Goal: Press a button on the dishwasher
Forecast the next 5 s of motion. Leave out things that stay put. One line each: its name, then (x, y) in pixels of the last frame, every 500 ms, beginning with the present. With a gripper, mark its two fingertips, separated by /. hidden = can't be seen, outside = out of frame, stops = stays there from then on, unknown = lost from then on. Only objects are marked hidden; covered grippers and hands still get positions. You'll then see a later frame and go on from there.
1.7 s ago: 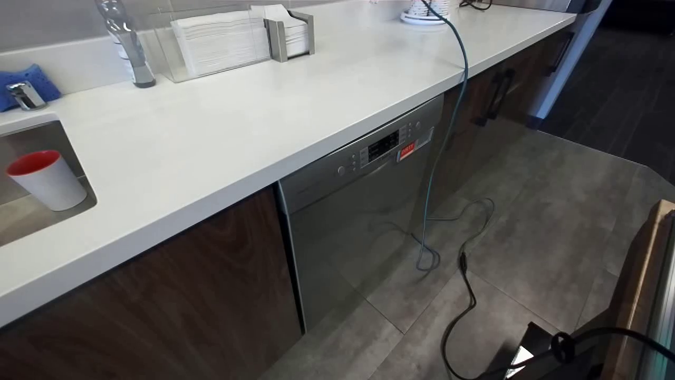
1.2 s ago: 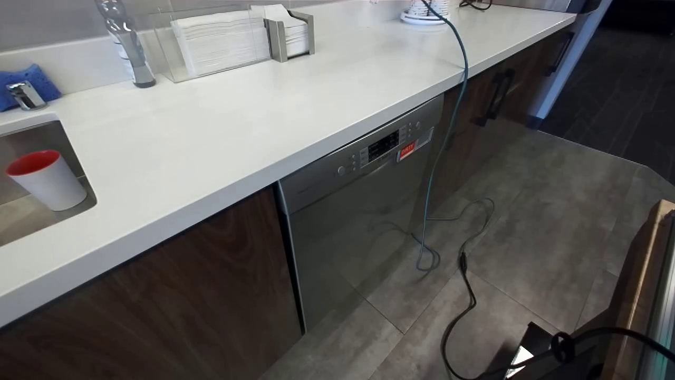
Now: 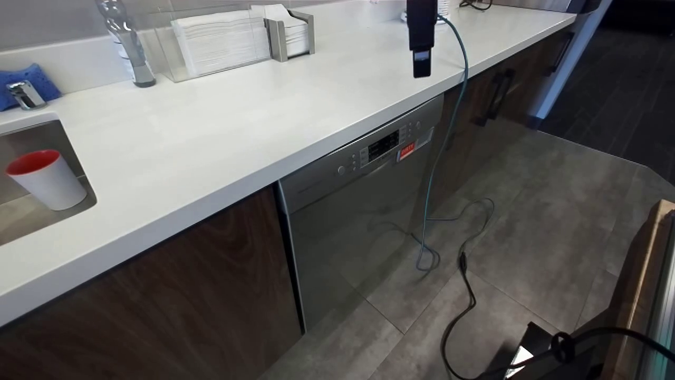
gripper: (424, 45)/(422, 72) (415, 60)/(412, 88) (393, 78)/(392, 108) (386, 119)/(395, 156) (394, 131)/(405, 171) (398, 132)/(409, 171) (398, 132)/(409, 171) (397, 139)/(410, 179) (392, 149)/(408, 189) (384, 156)/(393, 183) (369, 174)/(371, 181)

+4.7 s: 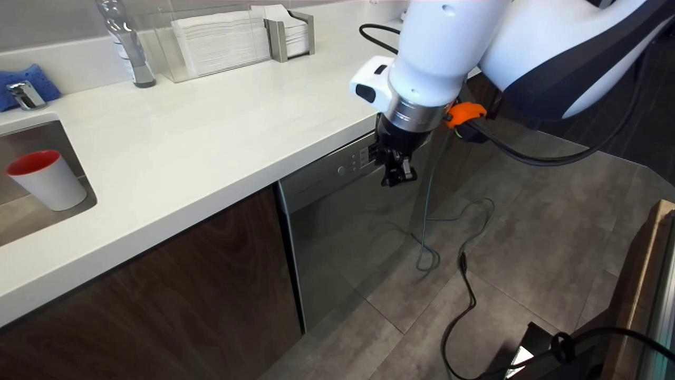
gripper: (378, 162)/(385, 183) (365, 177)/(365, 177) (360, 172)/(360, 172) (360, 166)/(360, 166) (357, 162)/(358, 162) (357, 159)/(357, 160) (354, 160)/(354, 160) stops

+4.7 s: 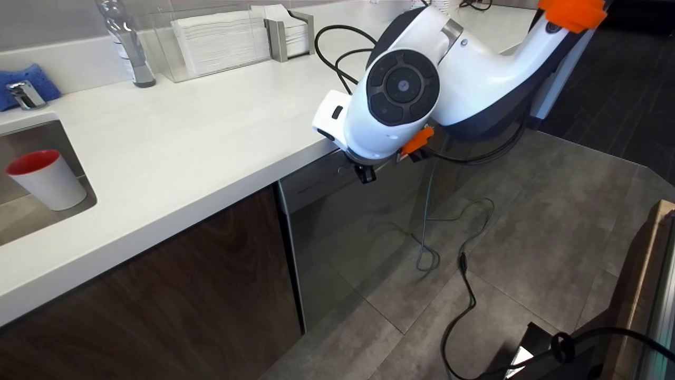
gripper: (351, 158)/(351, 159) (351, 159)/(352, 159) (352, 159)/(352, 159) (352, 159)/(352, 159) (352, 159)/(352, 159) (352, 158)/(352, 159) (352, 158)/(352, 159) (352, 158)/(352, 159) (352, 158)/(352, 159) (352, 158)/(352, 158) (353, 144)/(357, 163)

